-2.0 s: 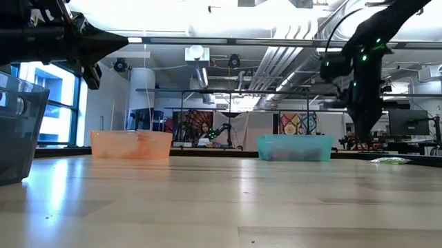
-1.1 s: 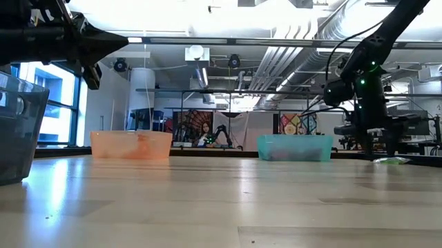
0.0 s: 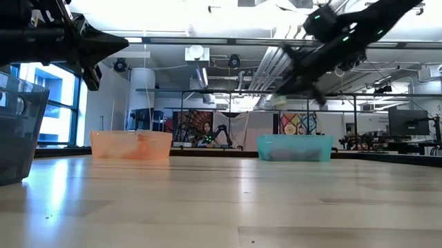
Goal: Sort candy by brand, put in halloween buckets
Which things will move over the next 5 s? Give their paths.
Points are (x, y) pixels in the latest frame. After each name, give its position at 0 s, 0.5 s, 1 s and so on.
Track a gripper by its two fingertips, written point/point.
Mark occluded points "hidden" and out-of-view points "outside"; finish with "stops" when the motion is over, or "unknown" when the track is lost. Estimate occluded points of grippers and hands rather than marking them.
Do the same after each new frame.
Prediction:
green and white candy packet: (278, 101) (203, 106) (157, 108) hidden hidden hidden hidden hidden hidden hidden hidden
robot's right gripper: (275, 96)/(275, 96) (184, 91)/(184, 91) (143, 100)/(143, 100) (139, 101)/(147, 111) (170, 80)/(178, 91) (272, 50)/(274, 70) (338, 19)/(329, 47) (346, 29)/(335, 54) (347, 49)/(338, 67) (343, 70)/(342, 71) (347, 103)/(346, 104)

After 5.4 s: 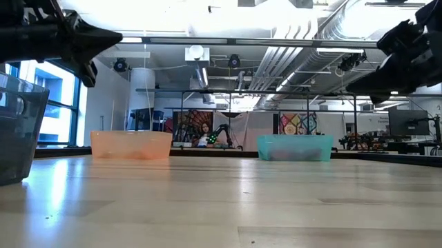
robot's left gripper: (124, 39)/(124, 38) (112, 21)/(112, 21) (109, 17)/(109, 17) (112, 34)/(112, 34) (112, 58)/(112, 58) stops
robot's right gripper: (349, 91)/(348, 92) (351, 67)/(350, 68) (351, 70)/(350, 71) stops

